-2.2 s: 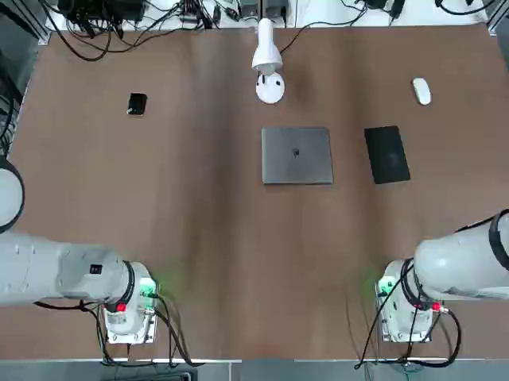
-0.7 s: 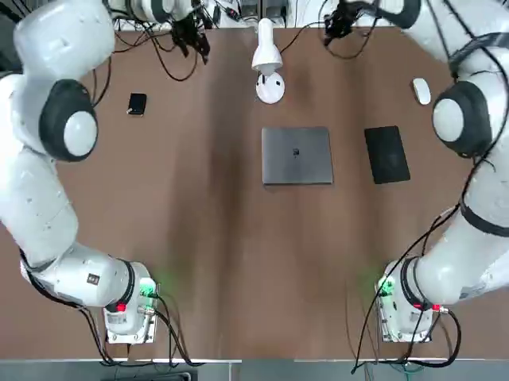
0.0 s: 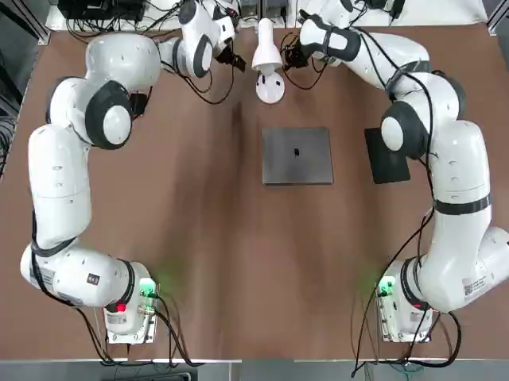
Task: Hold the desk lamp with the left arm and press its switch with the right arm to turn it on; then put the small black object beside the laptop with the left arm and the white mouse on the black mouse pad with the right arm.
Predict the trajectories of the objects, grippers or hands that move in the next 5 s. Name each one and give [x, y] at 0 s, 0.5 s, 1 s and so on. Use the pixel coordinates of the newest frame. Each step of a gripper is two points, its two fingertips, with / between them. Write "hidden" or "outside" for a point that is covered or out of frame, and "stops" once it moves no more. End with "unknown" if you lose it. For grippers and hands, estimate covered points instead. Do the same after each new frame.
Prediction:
left gripper: [234, 68]/[244, 71] [253, 80]/[261, 79] [261, 84]/[267, 80] [264, 84]/[269, 78] stops
right gripper: [282, 67]/[285, 69] [280, 76]/[283, 77] [278, 81]/[280, 83] [277, 83]/[279, 84] [276, 84]/[278, 85] [275, 84]/[277, 86] [274, 85]/[277, 87] [275, 80]/[278, 82] stops

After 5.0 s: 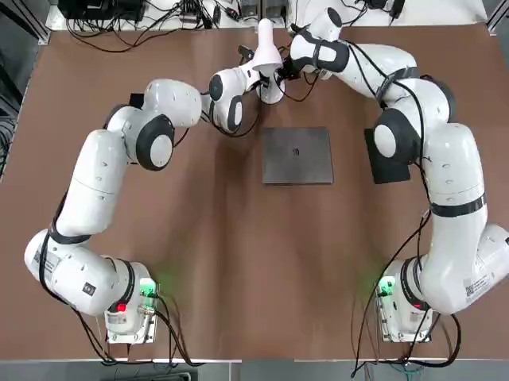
left gripper: [266, 85]/[270, 79] [266, 85]/[270, 79] [266, 85]/[270, 79] [265, 86]/[269, 79] [263, 87]/[267, 80] [263, 87]/[267, 80] [264, 87]/[268, 80] [265, 87]/[269, 80] [262, 90]/[269, 80] [248, 92]/[256, 87] [233, 93]/[243, 95]
right gripper: [276, 79]/[278, 81] [276, 81]/[278, 83] [275, 83]/[278, 84] [271, 84]/[274, 86] [268, 86]/[270, 88] [267, 87]/[270, 88] [278, 78]/[285, 82] [300, 63]/[314, 71] [340, 54]/[356, 61] [374, 56]/[385, 61] [408, 58]/[413, 60]

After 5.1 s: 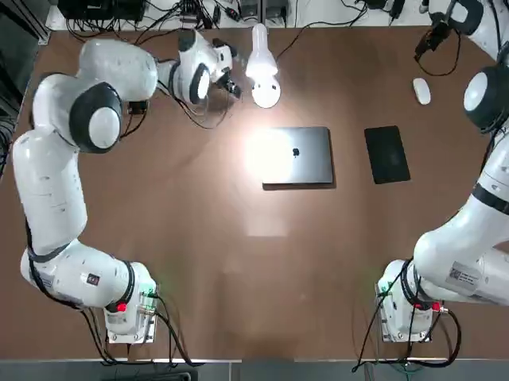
small black box: [137, 104] [137, 104] [137, 104] [137, 104] [137, 104] [137, 104] [138, 101] [158, 103] [199, 126] [228, 146] [237, 152]
white computer mouse: [422, 90] [422, 90] [422, 90] [423, 90] [424, 90] [422, 91] [404, 96] [390, 117] [388, 135] [386, 144] [385, 148]
left gripper: [231, 94]/[240, 96] [186, 85]/[201, 87] [145, 80]/[164, 81] [129, 90]/[149, 88] [126, 100]/[146, 97] [128, 102]/[146, 102] [129, 99]/[147, 99] [149, 101]/[168, 100] [190, 124]/[209, 123] [219, 143]/[238, 142] [227, 148]/[248, 148]
right gripper: [415, 59]/[418, 60] [414, 73]/[418, 74] [413, 86]/[421, 85] [413, 89]/[429, 83] [414, 89]/[430, 83] [412, 90]/[428, 84] [395, 94]/[411, 88] [381, 114]/[398, 109] [379, 131]/[396, 127] [378, 140]/[395, 136] [376, 143]/[395, 141]

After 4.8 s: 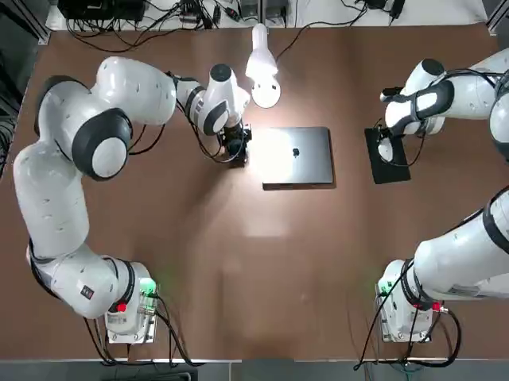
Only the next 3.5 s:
left gripper: [227, 148]/[247, 148] [226, 148]/[251, 148] [198, 130]/[221, 128] [160, 88]/[185, 89] [128, 63]/[155, 64] [96, 38]/[125, 39] [86, 32]/[116, 33] [86, 32]/[116, 33]
right gripper: [377, 143]/[394, 141] [375, 144]/[397, 141] [375, 131]/[395, 129] [391, 75]/[415, 71] outside outside outside outside

